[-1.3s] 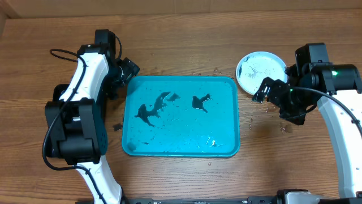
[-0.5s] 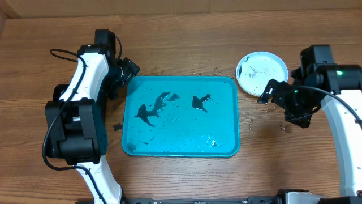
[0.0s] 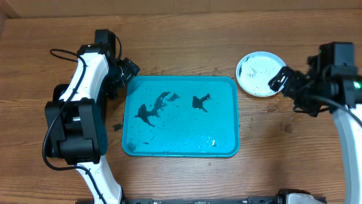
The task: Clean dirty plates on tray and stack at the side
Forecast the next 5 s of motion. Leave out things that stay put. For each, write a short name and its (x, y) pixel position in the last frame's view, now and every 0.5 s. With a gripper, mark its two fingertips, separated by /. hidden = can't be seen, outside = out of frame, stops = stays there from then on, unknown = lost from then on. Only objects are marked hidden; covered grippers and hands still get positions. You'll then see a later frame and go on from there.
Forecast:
robot's right gripper: (270, 82)/(296, 99) (289, 83)/(317, 97) (288, 82)/(316, 92) (276, 98)/(303, 102) (275, 109)/(301, 110) (273, 119)/(299, 117) (268, 115)/(293, 112) (268, 113)/(292, 110) (267, 113)/(291, 108) (264, 115)/(287, 115) (264, 114)/(288, 115)

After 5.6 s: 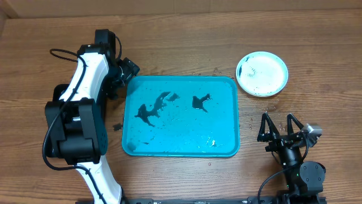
robot's left gripper: (118, 94)/(134, 75) (118, 94)/(134, 75) (118, 93)/(141, 83) (128, 76)/(155, 76) (125, 107)/(151, 109) (118, 118)/(145, 120) (106, 119)/(134, 118) (104, 123)/(132, 121) (100, 121)/(130, 119) stops

